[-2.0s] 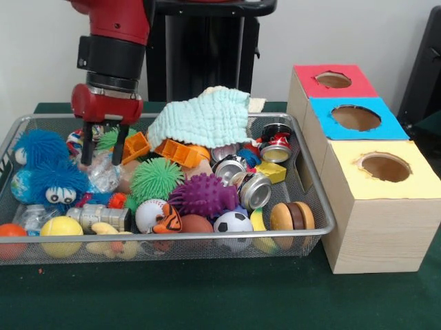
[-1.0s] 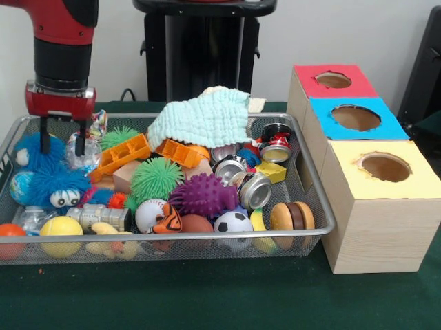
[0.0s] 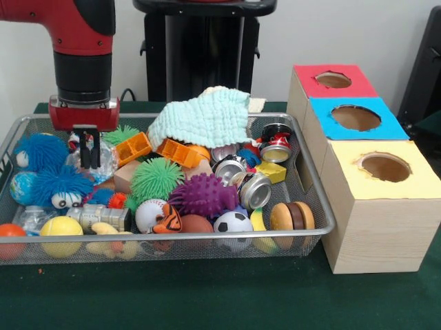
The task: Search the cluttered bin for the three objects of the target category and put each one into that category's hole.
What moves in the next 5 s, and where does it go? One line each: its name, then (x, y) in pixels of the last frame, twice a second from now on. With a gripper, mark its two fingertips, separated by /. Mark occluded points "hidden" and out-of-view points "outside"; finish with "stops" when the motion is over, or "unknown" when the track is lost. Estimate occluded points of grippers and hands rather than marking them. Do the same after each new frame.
crushed clear plastic bottle: (92, 162) (93, 160) (93, 159) (93, 159) (93, 159) (93, 159) (93, 159) (86, 164) (71, 161) (65, 165) (52, 171)
long orange toy brick: (126, 152) (126, 152) (126, 152) (126, 152) (126, 152) (126, 152) (126, 152) (121, 157) (114, 159) (112, 159) (109, 159)
gripper: (86, 168)/(86, 168) (92, 156)/(92, 156) (103, 100)/(103, 100) (120, 101)/(94, 101) (141, 125)/(117, 128) (145, 130)/(124, 133) (124, 129)/(102, 130) (124, 143)/(102, 145) (115, 159)/(95, 162) (107, 162)/(88, 164) (77, 149)/(54, 148)

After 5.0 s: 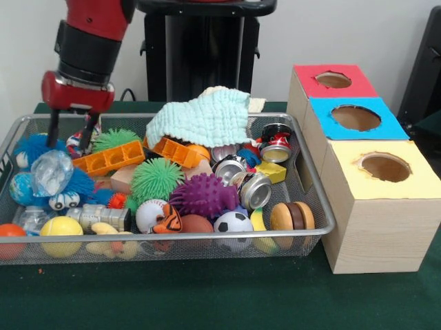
crushed clear plastic bottle: (52, 171) (52, 171) (52, 171) (52, 171) (52, 171) (52, 171) (52, 171) (52, 171) (51, 172) (47, 175) (46, 152)
gripper: (81, 151)/(58, 151) (41, 128)/(13, 123) (48, 136)/(18, 132) (81, 145)/(54, 145) (100, 148)/(75, 149) (112, 146)/(87, 147) (112, 144)/(87, 143) (86, 147)/(64, 147) (70, 165)/(49, 165) (62, 183)/(56, 184) (51, 181)/(48, 181)

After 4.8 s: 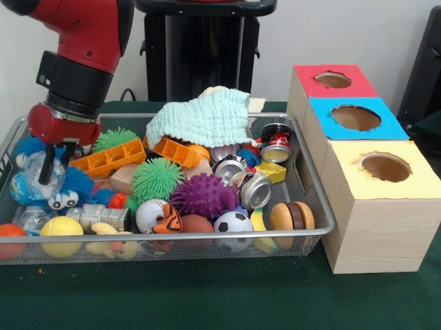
crushed clear plastic bottle: (44, 175) (51, 97) (102, 50) (200, 67) (289, 82) (340, 85) (371, 93) (351, 107) (352, 112) stops
gripper: (51, 185)/(48, 185) (50, 118)/(46, 118) (83, 55)/(79, 54) (197, 80)/(193, 80) (283, 88)/(280, 88) (336, 92)/(332, 92) (375, 100)/(372, 99) (350, 115)/(347, 115) (346, 128)/(342, 128) stops

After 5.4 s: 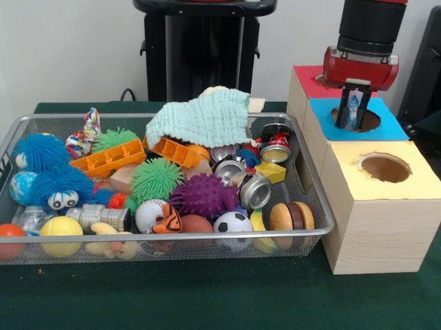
crushed clear plastic bottle: (353, 112) (354, 111) (357, 111) (359, 116) (359, 118) (356, 119) (357, 117) (360, 109) (363, 104) (363, 105) (355, 110)
gripper: (346, 128)/(343, 128) (347, 127)/(344, 127) (349, 126)/(346, 125) (352, 135)/(349, 135) (352, 137)/(348, 137) (360, 142)/(337, 139) (360, 139)/(337, 136) (360, 118)/(336, 114) (365, 115)/(341, 111) (365, 116)/(341, 113) (357, 122)/(333, 119)

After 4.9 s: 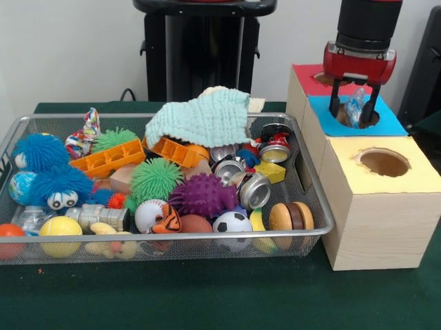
gripper: (357, 121)/(333, 117) (357, 122)/(333, 119) (365, 118)/(341, 116) (369, 109)/(345, 107) (361, 97)/(340, 95) (348, 75)/(348, 75) (337, 80)/(337, 80) (323, 111)/(323, 111) (323, 111)/(323, 111) (324, 111)/(324, 111) (327, 100)/(327, 100)

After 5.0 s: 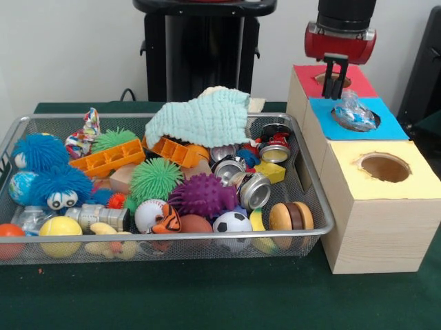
gripper: (326, 101)/(326, 101) (335, 74)/(335, 74) (331, 78)/(331, 78) (327, 94)/(327, 94) (341, 103)/(341, 103) (341, 105)/(341, 105) (342, 100)/(342, 100) (346, 67)/(346, 67) (349, 58)/(349, 58) (347, 67)/(347, 67) (346, 80)/(346, 80)

